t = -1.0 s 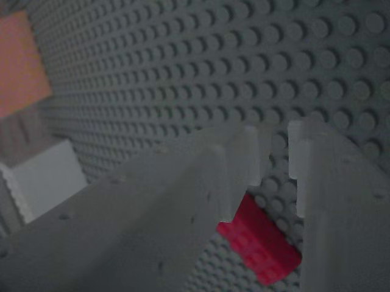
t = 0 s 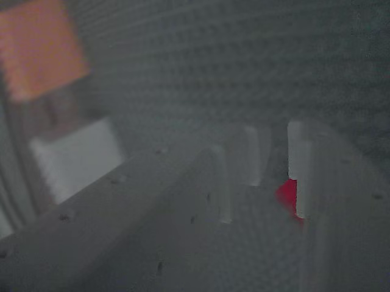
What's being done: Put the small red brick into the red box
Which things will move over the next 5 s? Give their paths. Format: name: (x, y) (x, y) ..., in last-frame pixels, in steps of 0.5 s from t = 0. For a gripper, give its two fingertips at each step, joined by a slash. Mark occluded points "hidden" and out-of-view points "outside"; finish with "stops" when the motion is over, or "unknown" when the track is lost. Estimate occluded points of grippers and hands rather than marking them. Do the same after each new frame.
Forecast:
small red brick: (308, 205) (273, 163) (238, 120) (240, 127) (241, 133) (243, 140) (243, 140) hidden hidden hidden hidden
white robot gripper: (267, 149)/(290, 149) (206, 147)/(290, 149) (145, 145)/(290, 149) (164, 146)/(290, 149) (182, 147)/(290, 149) (201, 148)/(290, 149) (201, 148)/(290, 149) (215, 148)/(291, 149) (239, 149)/(290, 149) (262, 149)/(290, 149) (267, 149)/(290, 149)

